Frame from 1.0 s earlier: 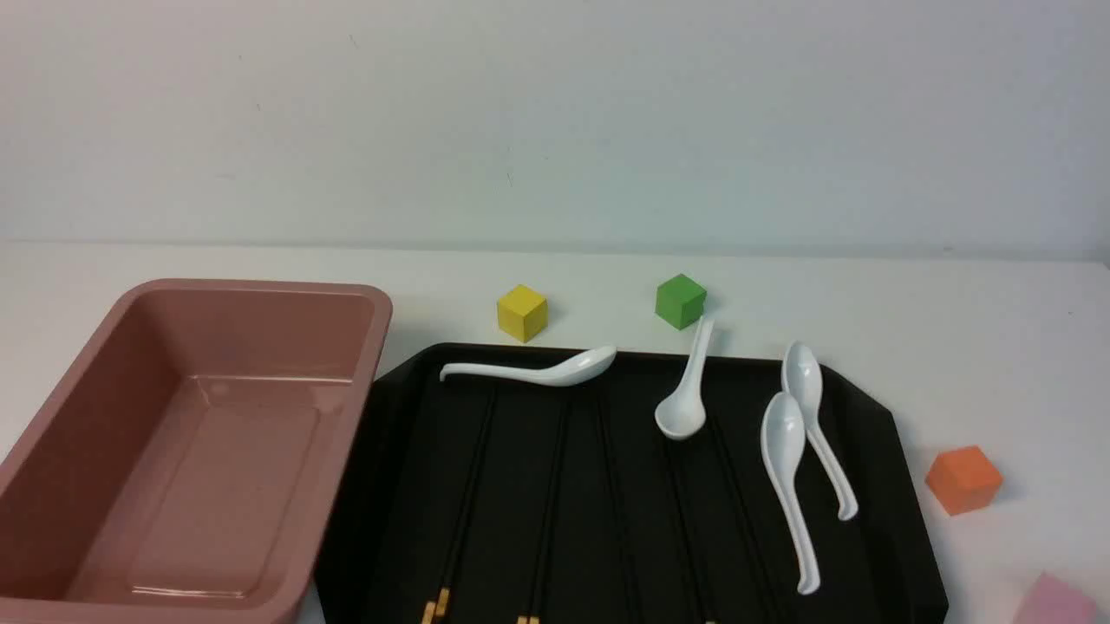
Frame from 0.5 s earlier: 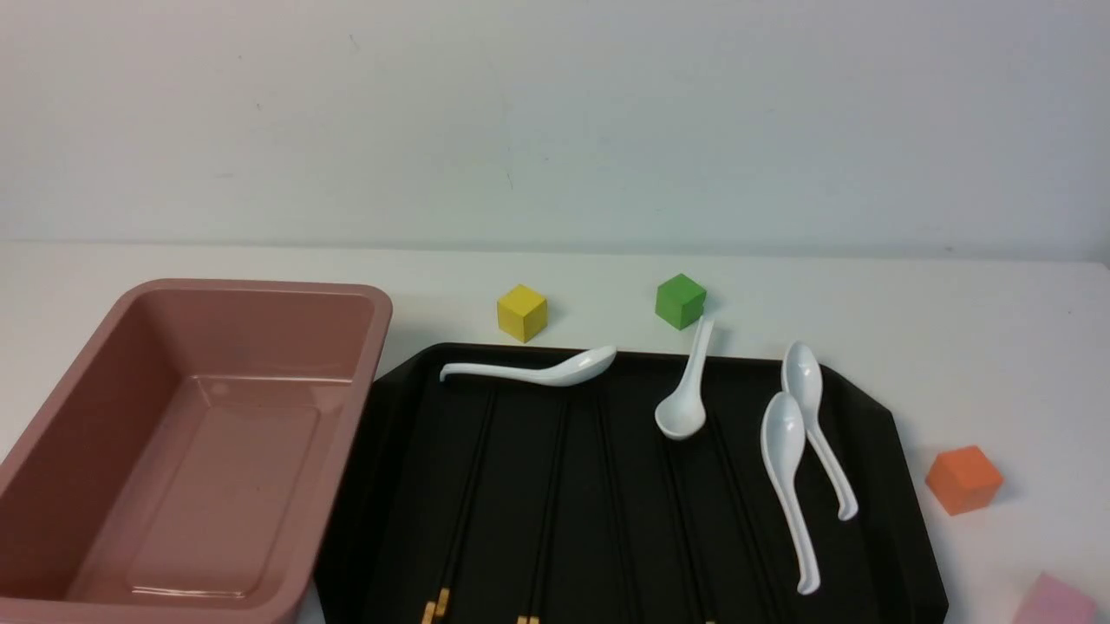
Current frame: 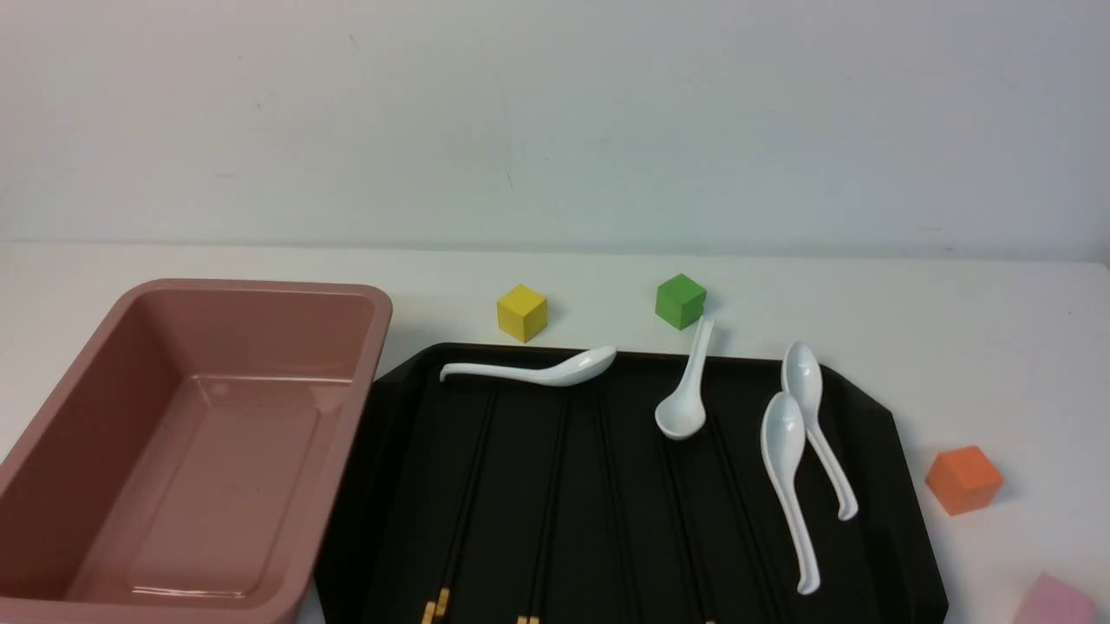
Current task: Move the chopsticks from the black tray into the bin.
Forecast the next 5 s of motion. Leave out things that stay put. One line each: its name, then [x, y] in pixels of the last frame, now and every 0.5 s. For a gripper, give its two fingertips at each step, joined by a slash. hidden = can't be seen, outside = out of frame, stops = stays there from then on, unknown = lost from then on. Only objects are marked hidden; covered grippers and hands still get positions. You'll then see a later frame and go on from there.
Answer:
black gold-tipped chopstick: [460, 504] [460, 504] [460, 504] [460, 504] [460, 505] [462, 505] [464, 506] [421, 503] [310, 496] [199, 489] [182, 492]
black gold-tipped chopstick: [468, 497] [468, 497] [468, 497] [468, 497] [469, 498] [472, 498] [474, 499] [431, 498] [321, 494] [212, 491] [253, 492]
robot's left gripper: outside outside outside/[61, 600] [142, 494]/[142, 494] [390, 573]/[390, 573] [429, 547]/[470, 552] [439, 560]/[478, 568] [441, 532]/[460, 534] [118, 422]/[140, 420] [142, 496]/[178, 493] [152, 541]/[152, 541]

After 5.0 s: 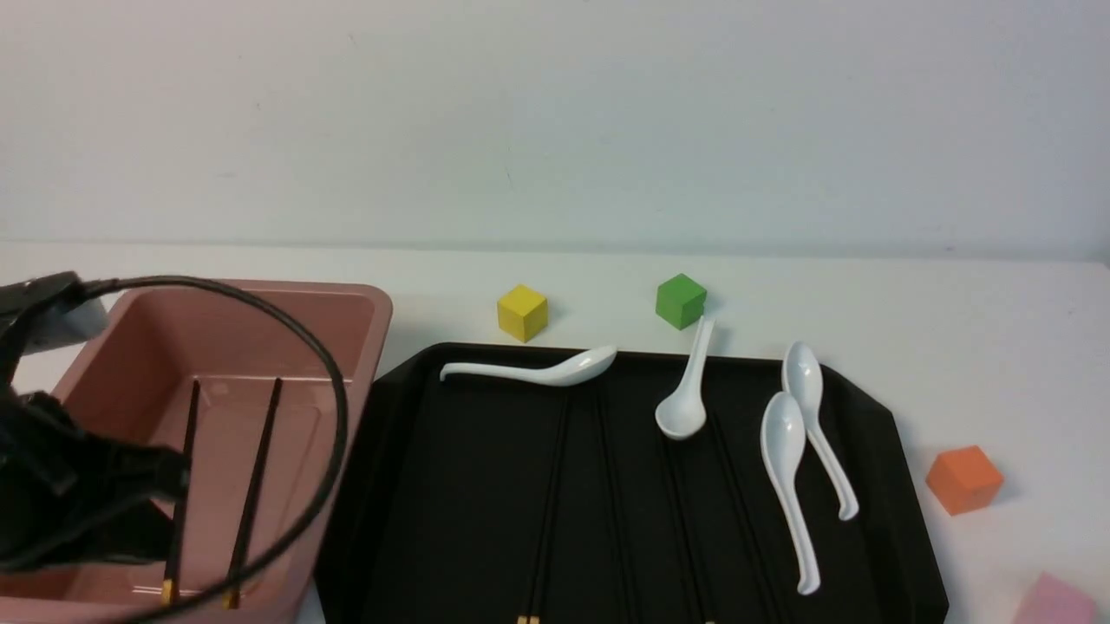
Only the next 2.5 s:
robot's left gripper: [152, 541]/[152, 541] [150, 616]/[150, 616] [67, 584]/[67, 584] outside stops

